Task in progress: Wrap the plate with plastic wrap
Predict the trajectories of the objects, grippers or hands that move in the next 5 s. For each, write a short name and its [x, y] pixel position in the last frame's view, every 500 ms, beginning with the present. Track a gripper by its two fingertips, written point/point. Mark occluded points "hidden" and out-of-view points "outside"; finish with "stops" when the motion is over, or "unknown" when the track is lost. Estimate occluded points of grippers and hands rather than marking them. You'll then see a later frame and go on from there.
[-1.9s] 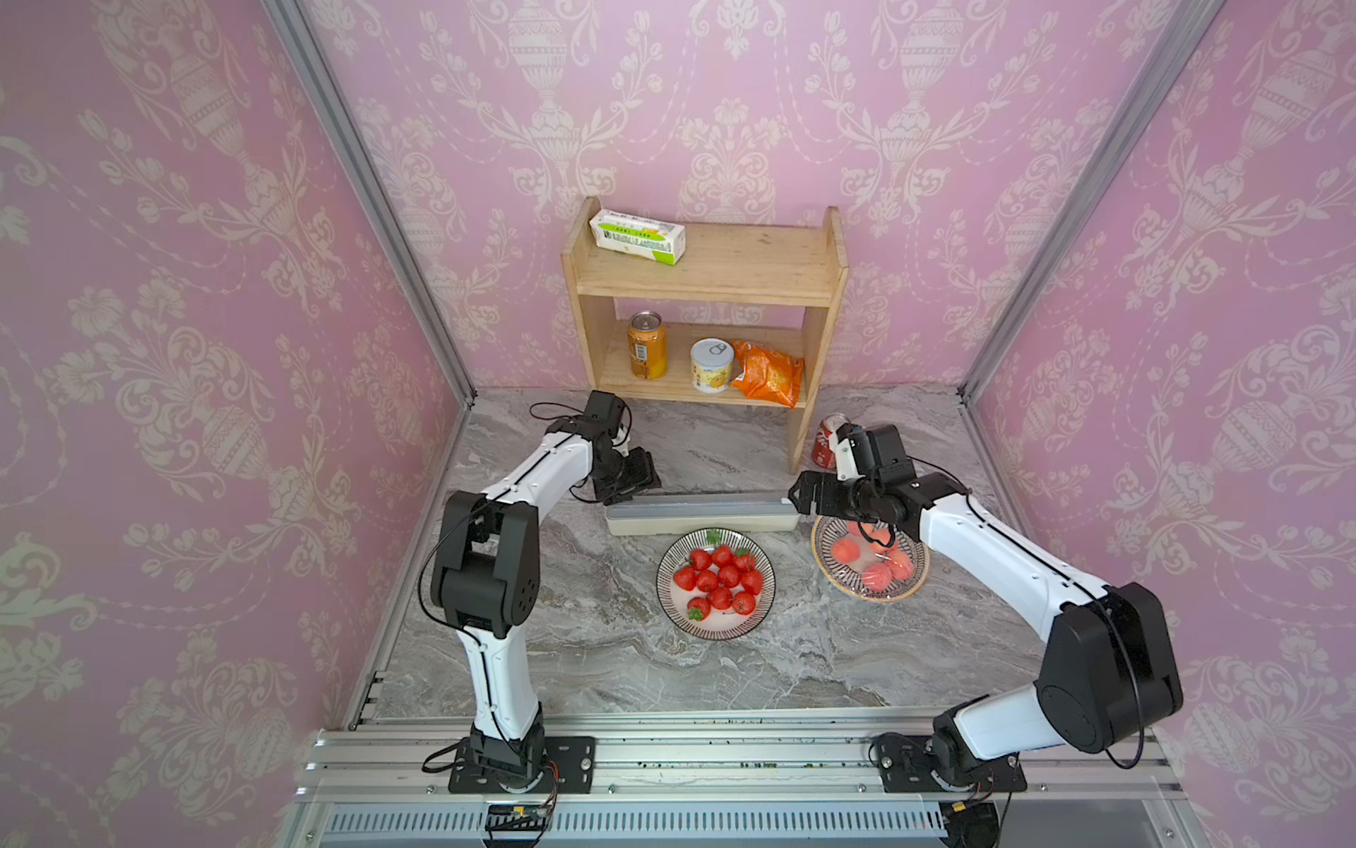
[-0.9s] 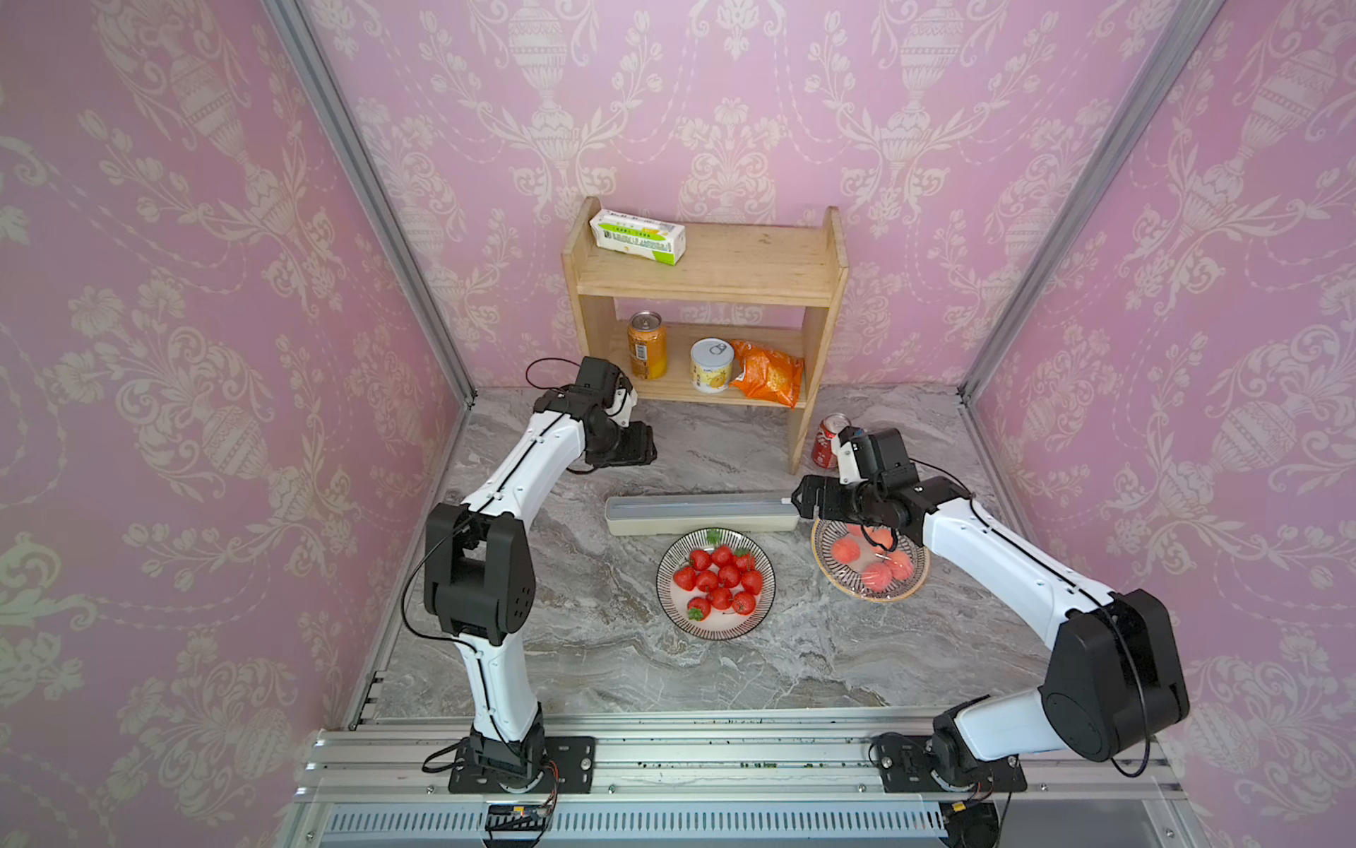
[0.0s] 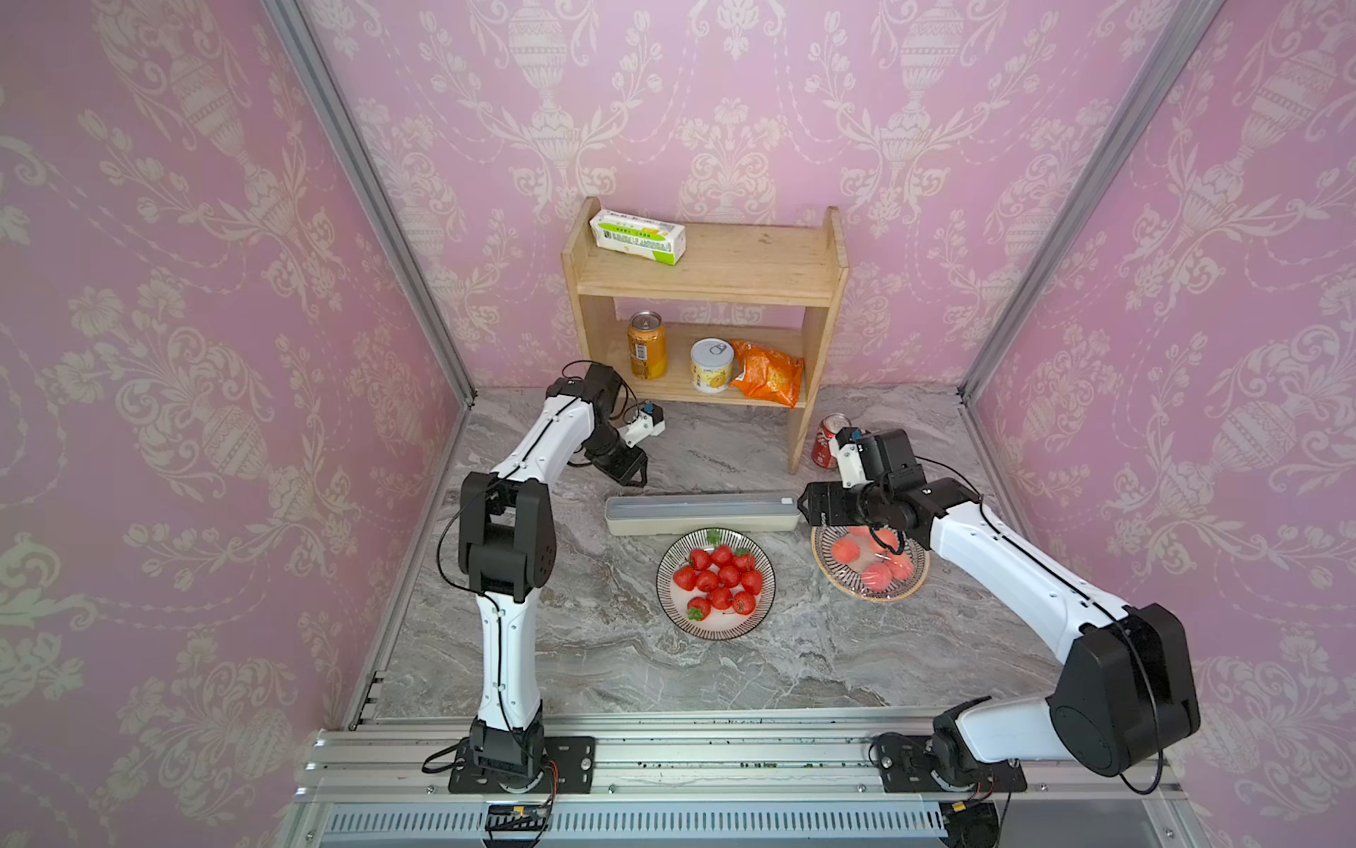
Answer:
robot's right gripper: [799, 503]/[843, 502] [799, 503]/[843, 502] [799, 504]/[843, 502] [785, 496]/[825, 486] [726, 501]/[746, 467] [717, 504]/[736, 470] [714, 503]/[733, 469] [687, 505]/[704, 470] [677, 496]/[693, 466] [682, 495]/[696, 468] [702, 495]/[712, 466]

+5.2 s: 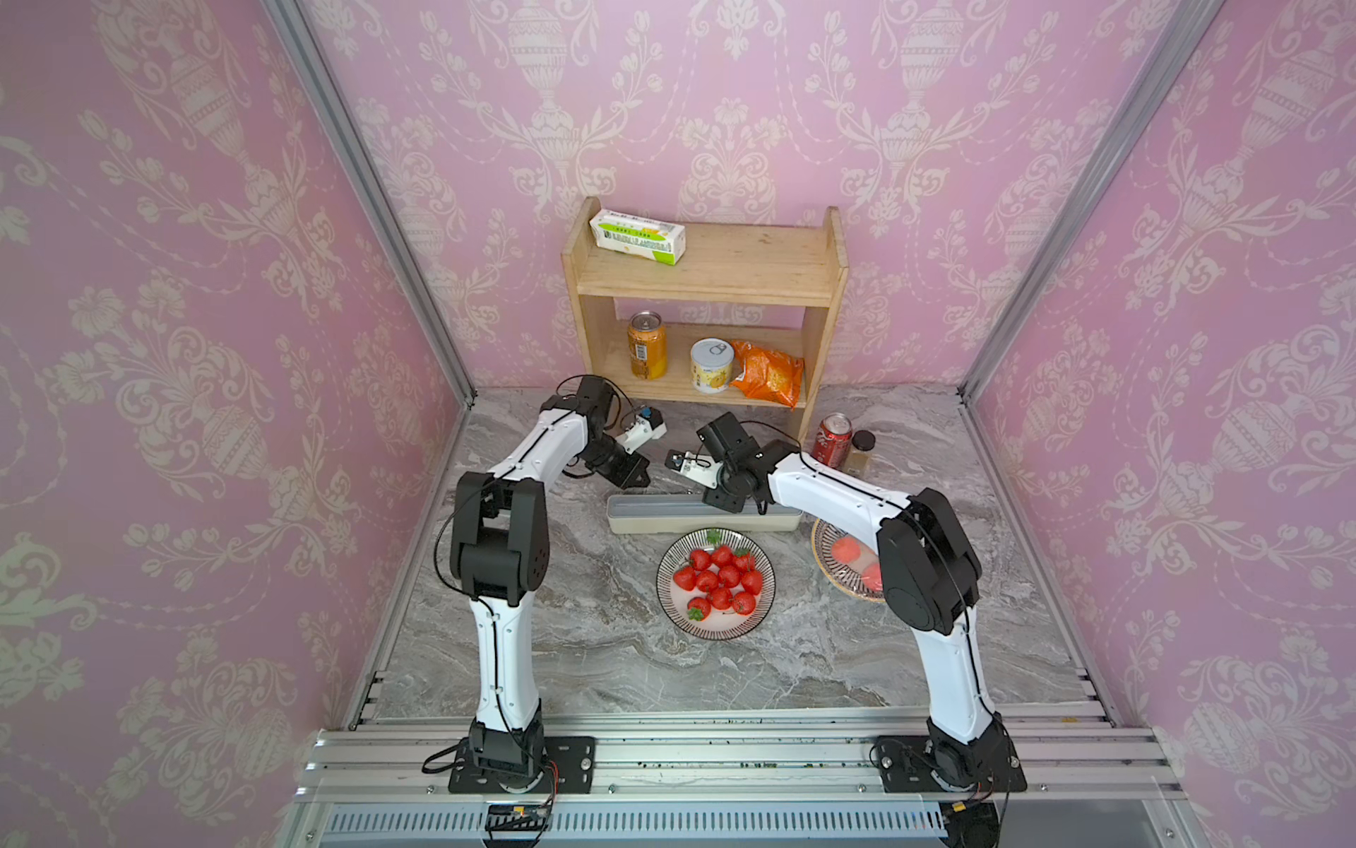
robot's right gripper: [716, 496]/[725, 466] [750, 495]/[758, 467] [760, 493]/[768, 470] [767, 493]/[772, 479] [771, 491]/[771, 491] [771, 486]/[771, 486] [769, 472]/[769, 472] [772, 462]/[772, 462] [772, 445]/[773, 443] [750, 480]/[759, 449] [731, 471]/[740, 438]

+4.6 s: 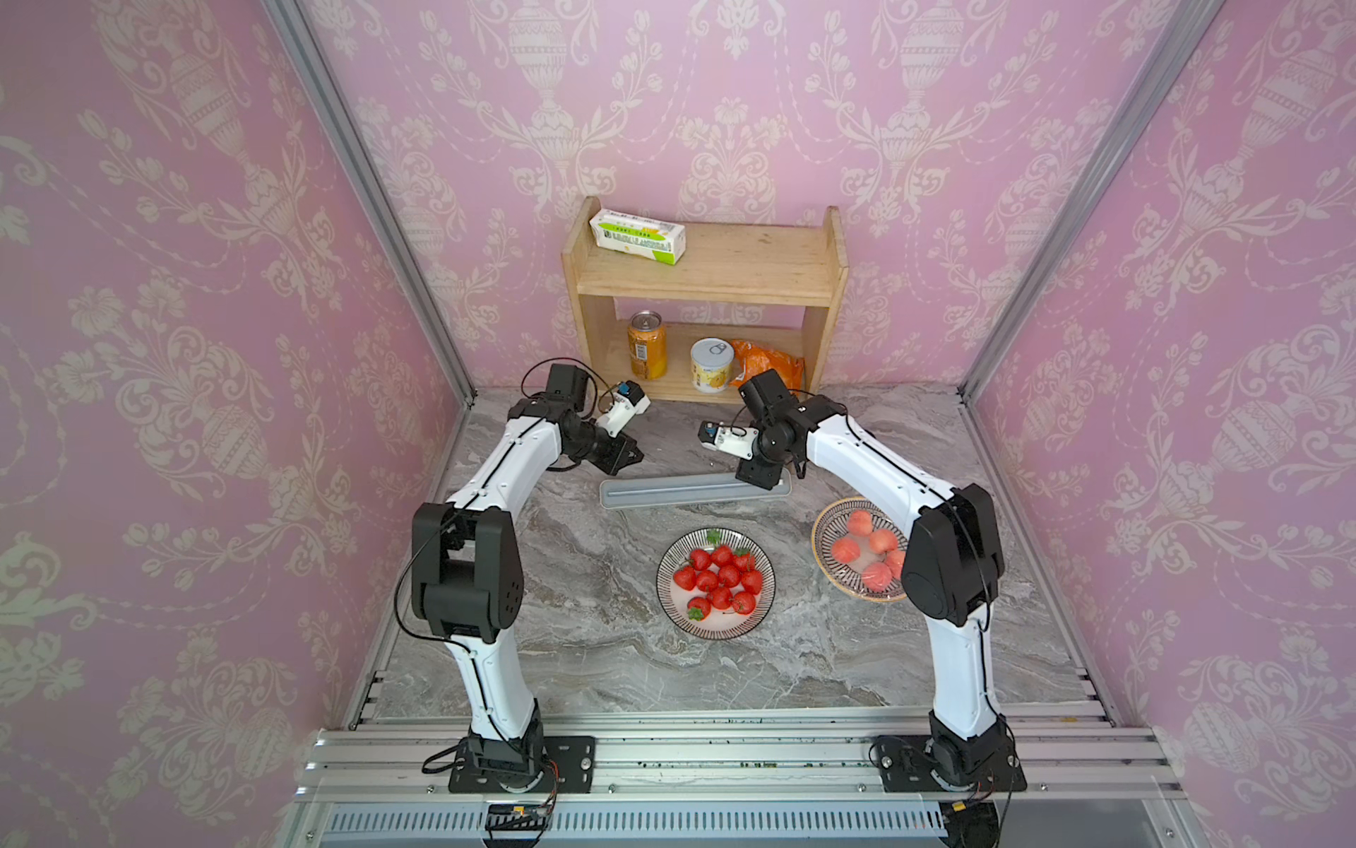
robot's right gripper: [746, 479]/[754, 448] [728, 470]/[737, 438] [726, 474]/[735, 443] [726, 470]/[737, 439] [724, 476]/[732, 453] [735, 464]/[735, 464] [742, 450]/[742, 450] [742, 454]/[742, 454] [747, 442]/[747, 442] stops

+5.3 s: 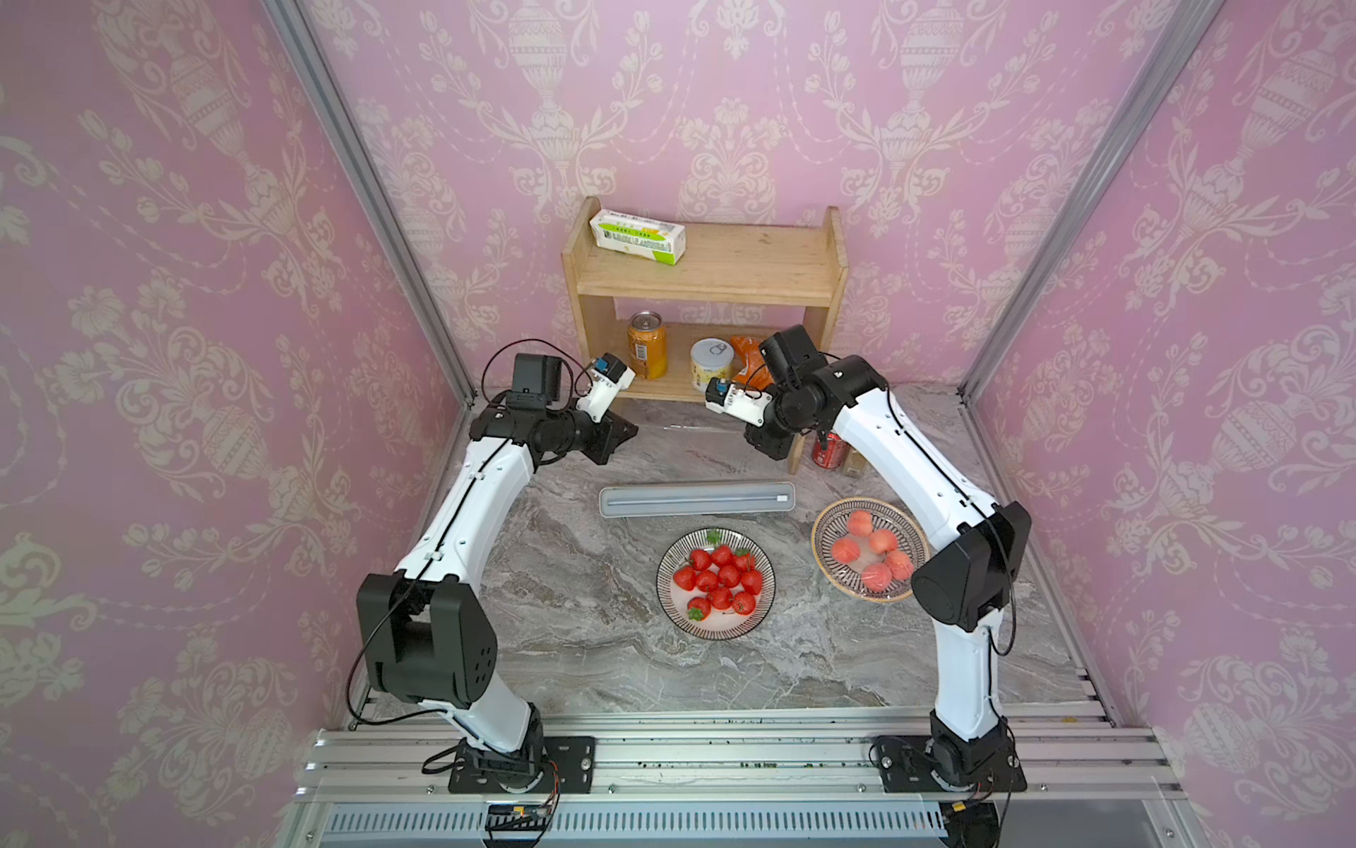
robot's left gripper: [634, 430]/[635, 430] [633, 426]/[634, 427] [634, 423]/[634, 424] [633, 417]/[633, 417] [631, 408]/[631, 408] [625, 393]/[626, 393] [624, 390]/[624, 391] [620, 382]/[620, 382] [620, 380]/[620, 380] [620, 372]/[621, 373] [619, 415]/[620, 416]
robot's right gripper: [750, 436]/[750, 435] [752, 420]/[752, 420] [755, 417]/[755, 416] [755, 411]/[755, 411] [754, 406]/[754, 406] [752, 396]/[752, 396] [752, 386]/[752, 386] [750, 385]/[750, 384] [752, 382]/[753, 382] [753, 375]/[754, 374] [753, 420]/[753, 419]

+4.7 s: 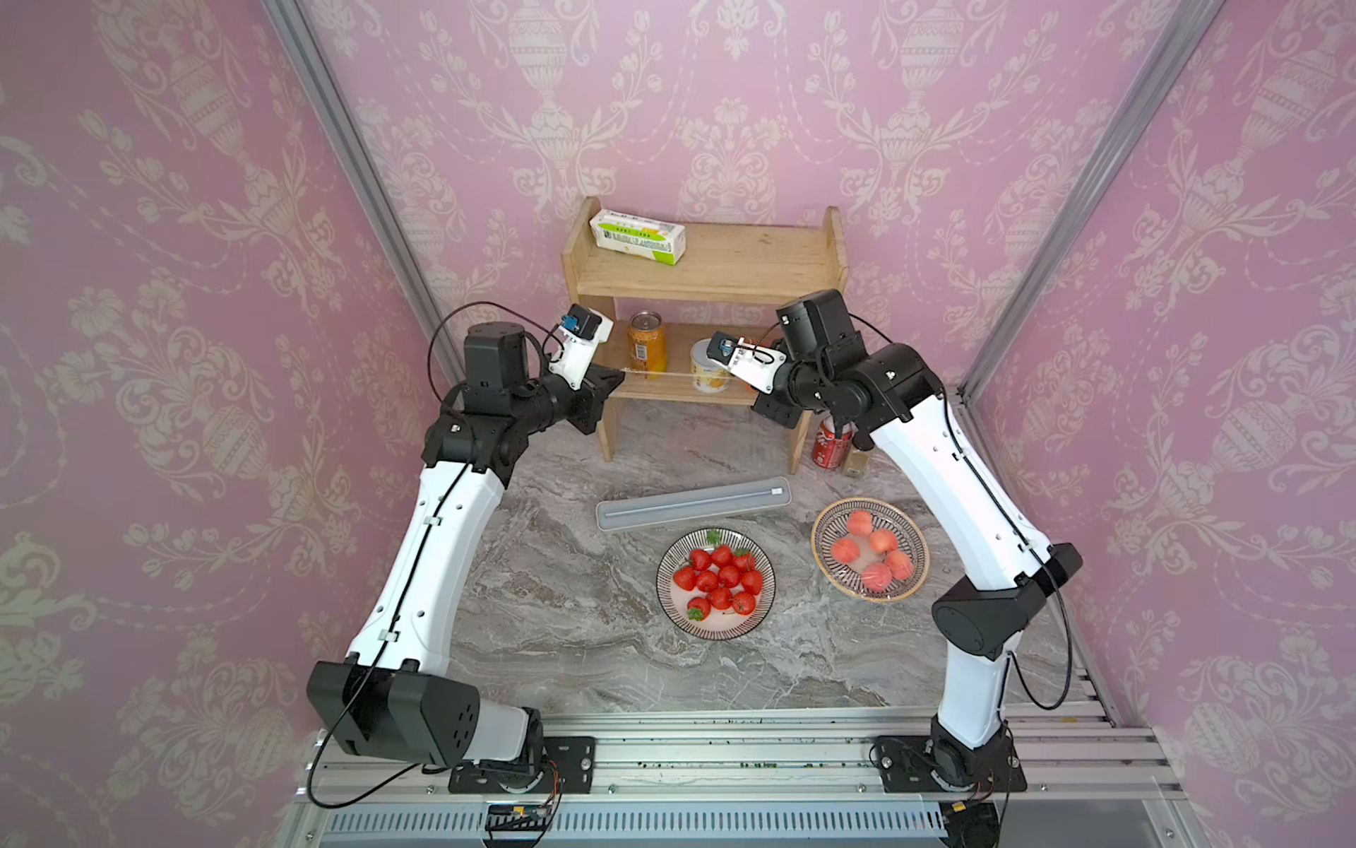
clear plastic wrap sheet: [691, 437] [693, 480] [699, 532] [702, 563] [706, 581] [708, 588] [710, 589] [710, 587] [717, 582] stops
robot's left gripper: [620, 375]/[621, 376] [624, 461]/[625, 461] [642, 552]/[642, 553] [644, 607]/[644, 607] [649, 644]/[649, 644] [649, 662]/[650, 662] [652, 666]/[653, 666] [656, 651]/[656, 651] [632, 627]/[651, 628] [659, 643]/[687, 629] [683, 650]/[711, 616]
robot's right gripper: [756, 381]/[756, 381] [755, 457]/[755, 456] [768, 564]/[768, 563] [767, 617]/[767, 617] [773, 640]/[773, 639] [770, 651]/[770, 651] [768, 654]/[769, 654] [771, 641]/[771, 640] [781, 631]/[810, 614] [754, 659]/[799, 649] [730, 632]/[772, 642]

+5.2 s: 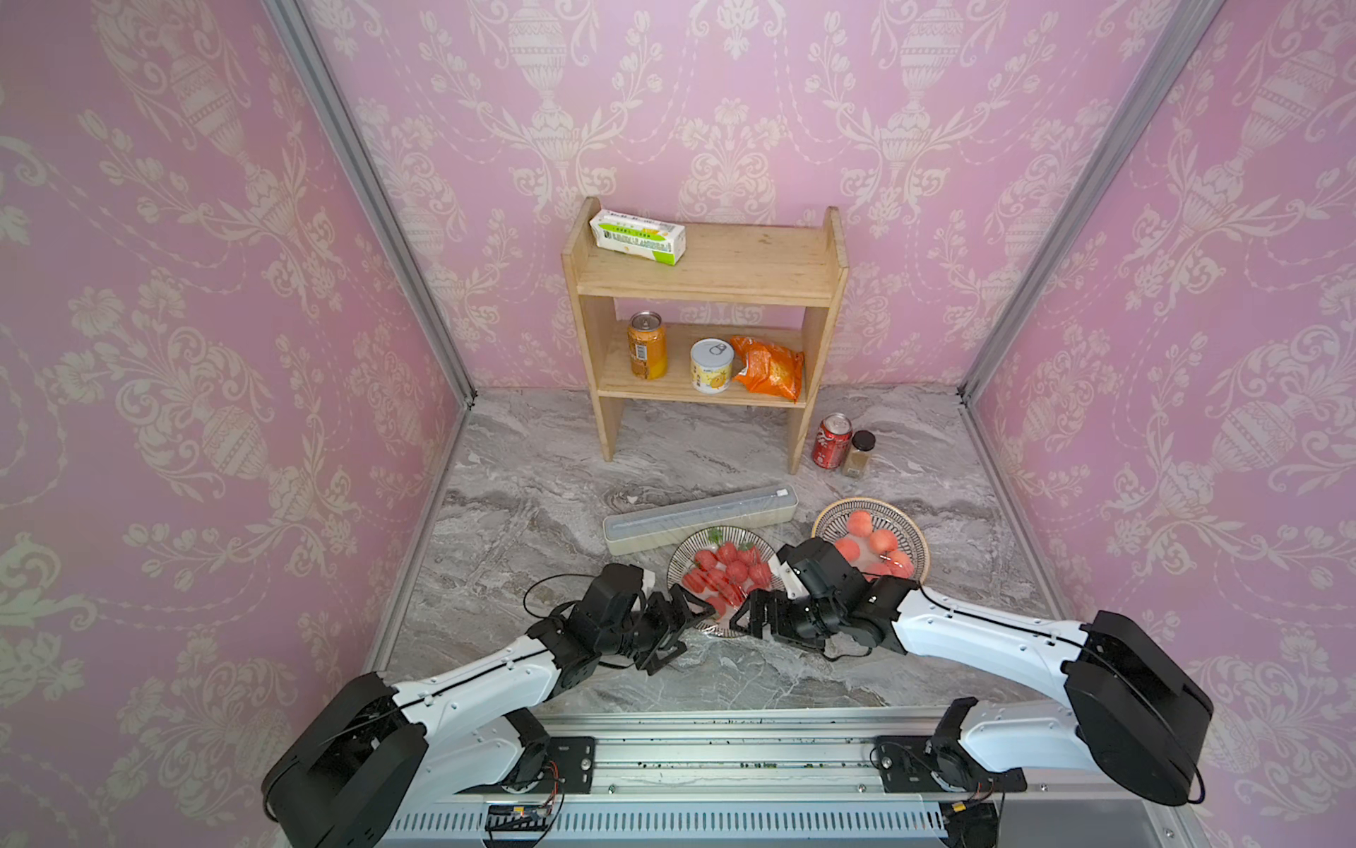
robot's left gripper: [686, 646]/[714, 611] [681, 632]/[707, 594] [679, 623]/[704, 586] [685, 609]/[710, 572] [656, 589]/[683, 554] [670, 585]/[699, 552] [655, 601]/[689, 568] [635, 527]/[678, 515] [735, 489]/[768, 495] [739, 497]/[774, 506] [730, 491]/[765, 500]
robot's right gripper: [731, 624]/[774, 636] [740, 606]/[781, 622] [732, 591]/[772, 608] [733, 591]/[774, 606] [744, 579]/[786, 592] [733, 578]/[775, 591] [725, 598]/[769, 608] [797, 540]/[826, 549] [793, 509]/[808, 514] [792, 511]/[810, 516] [780, 516]/[803, 521]

